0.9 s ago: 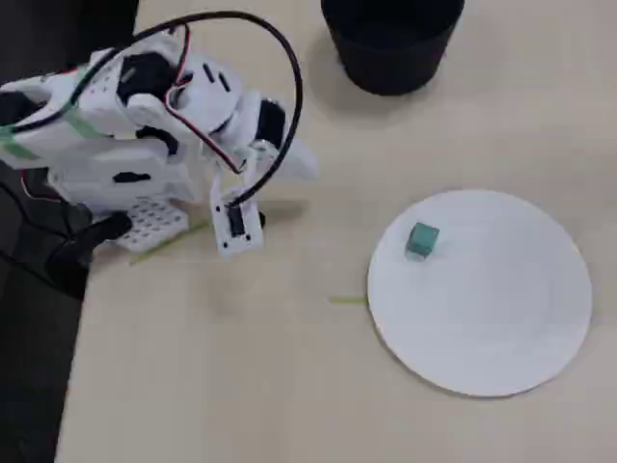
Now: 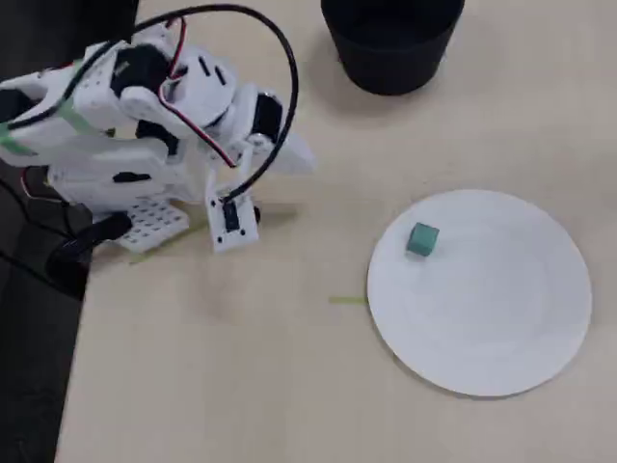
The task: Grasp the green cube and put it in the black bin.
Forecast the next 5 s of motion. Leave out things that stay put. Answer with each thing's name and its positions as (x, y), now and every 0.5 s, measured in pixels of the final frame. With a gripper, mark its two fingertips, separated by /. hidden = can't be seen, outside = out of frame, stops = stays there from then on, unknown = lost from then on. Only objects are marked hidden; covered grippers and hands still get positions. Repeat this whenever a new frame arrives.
green cube: (422, 239) (422, 239) (422, 239) (422, 239) (422, 239) (422, 241) (428, 243) (443, 222) hidden hidden hidden
white plate: (479, 292) (479, 292) (479, 292) (479, 292) (479, 292) (481, 293) (473, 303) stops
white robot gripper: (314, 168)/(310, 173) (363, 194)/(341, 193) (402, 215)/(366, 210) (434, 233)/(389, 225) (459, 248)/(407, 238) (449, 250)/(409, 239) (443, 249)/(416, 241) (457, 226)/(432, 220) outside outside outside

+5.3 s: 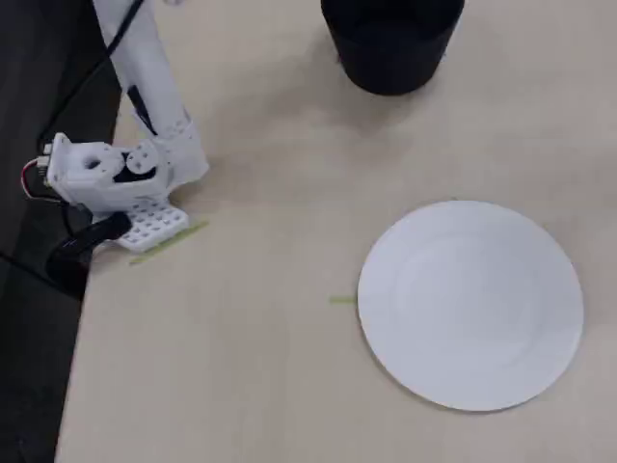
white robot gripper: outside outside outside (363, 117)/(359, 123) (336, 136)/(333, 142) (329, 161)/(325, 166) (329, 167)/(325, 172) stops

